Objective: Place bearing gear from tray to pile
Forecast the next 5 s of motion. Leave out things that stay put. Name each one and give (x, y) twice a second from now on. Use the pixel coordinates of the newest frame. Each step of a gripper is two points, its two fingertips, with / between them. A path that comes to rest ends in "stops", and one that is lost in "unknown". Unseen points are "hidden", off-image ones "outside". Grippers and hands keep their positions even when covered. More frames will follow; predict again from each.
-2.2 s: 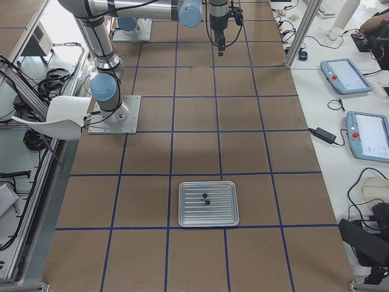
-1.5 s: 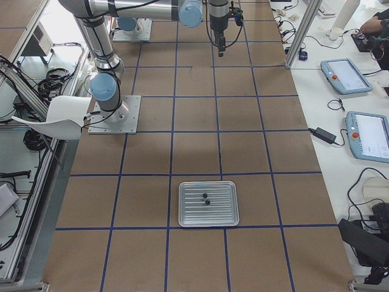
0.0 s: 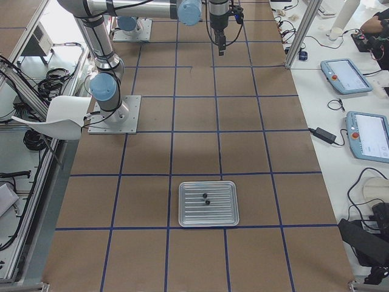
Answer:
robot's right gripper: (218, 43)/(221, 55) (211, 45)/(214, 56) (214, 44)/(217, 56) (222, 52)/(225, 65) (237, 72)/(243, 84) (229, 121)/(243, 135) (215, 156)/(233, 166) (205, 184)/(225, 189) (201, 190)/(220, 192) (199, 195)/(216, 197) (201, 195)/(212, 197)

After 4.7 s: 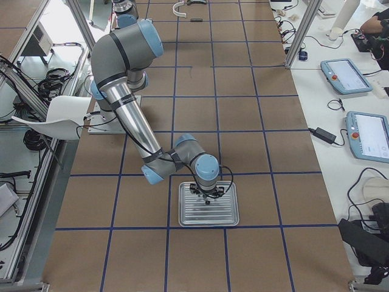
small black bearing gear: (205, 195) (205, 195) (206, 190) (213, 169) (227, 131) (228, 105) (227, 81) (224, 70) (221, 67) stops
robot's left gripper: outside outside outside outside outside outside outside outside outside outside (215, 10)/(218, 16)
robot's right gripper: (199, 195)/(215, 197) (202, 195)/(211, 197) (205, 194)/(210, 194) (211, 168)/(216, 170) (226, 127)/(231, 129) (232, 95)/(235, 98) (227, 77)/(229, 79) (223, 64)/(224, 67) (219, 60)/(220, 65) (225, 62)/(231, 71) (231, 89)/(240, 100)

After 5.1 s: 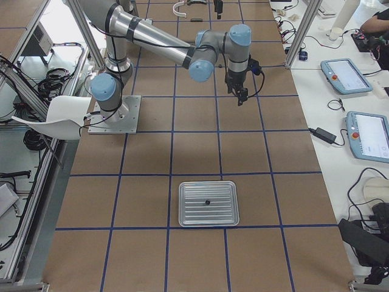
small black bearing gear: (220, 66) (220, 66) (220, 66) (220, 66) (220, 66) (220, 66) (220, 61) (217, 42) (215, 22) hidden hidden
robot's left gripper: (217, 14)/(219, 21) (222, 36)/(225, 43) (224, 55)/(227, 63) (222, 60)/(224, 68) (220, 61)/(222, 69) (219, 65)/(220, 69) (220, 63)/(221, 66) (222, 47)/(222, 50) (215, 21)/(215, 24) (204, 8)/(203, 10) (194, 6)/(193, 8)
robot's right gripper: (230, 95)/(239, 107) (215, 139)/(226, 154) (211, 161)/(225, 174) (206, 176)/(220, 190) (212, 194)/(226, 204) (210, 197)/(222, 206) (206, 198)/(217, 207) (207, 199)/(214, 205) (208, 198)/(212, 201) (221, 163)/(224, 167) (236, 102)/(239, 105)

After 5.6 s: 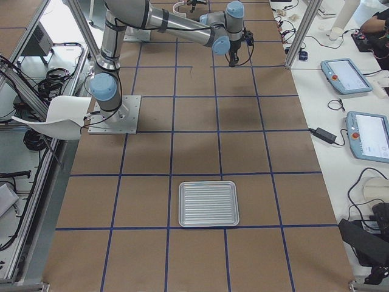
small black bearing gear: (232, 66) (224, 66) (216, 66) (216, 66) (216, 66) (216, 66) (216, 66) hidden hidden (216, 66) (216, 66)
robot's left gripper: (194, 7)/(193, 10) (205, 1)/(203, 7) (213, 8)/(211, 14) (216, 20)/(215, 26) (219, 35)/(219, 42) (220, 52)/(222, 61) (218, 62)/(220, 71) (216, 61)/(217, 70) (215, 63)/(216, 70) stops
robot's right gripper: (232, 64)/(233, 67) (222, 63)/(223, 66) (218, 61)/(219, 65) (224, 50)/(227, 60) (229, 52)/(231, 64) (225, 49)/(226, 62) stops

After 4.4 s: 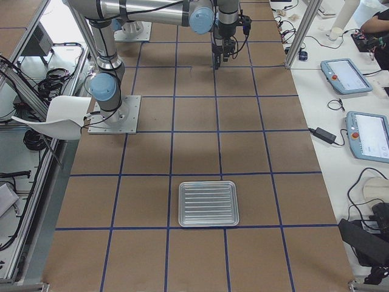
robot's left gripper: (216, 64)/(217, 69) (217, 65)/(217, 68) (218, 62)/(218, 64) (219, 40)/(220, 42) (214, 22)/(214, 24) (204, 13)/(204, 15) (194, 9)/(194, 11) (190, 9)/(190, 11) (190, 11)/(190, 12) (191, 11)/(191, 12) (192, 8)/(192, 12)

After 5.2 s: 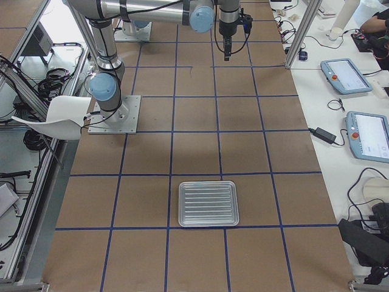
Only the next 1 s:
robot's left gripper: (196, 3)/(196, 9) outside/(207, 7) outside/(213, 3)

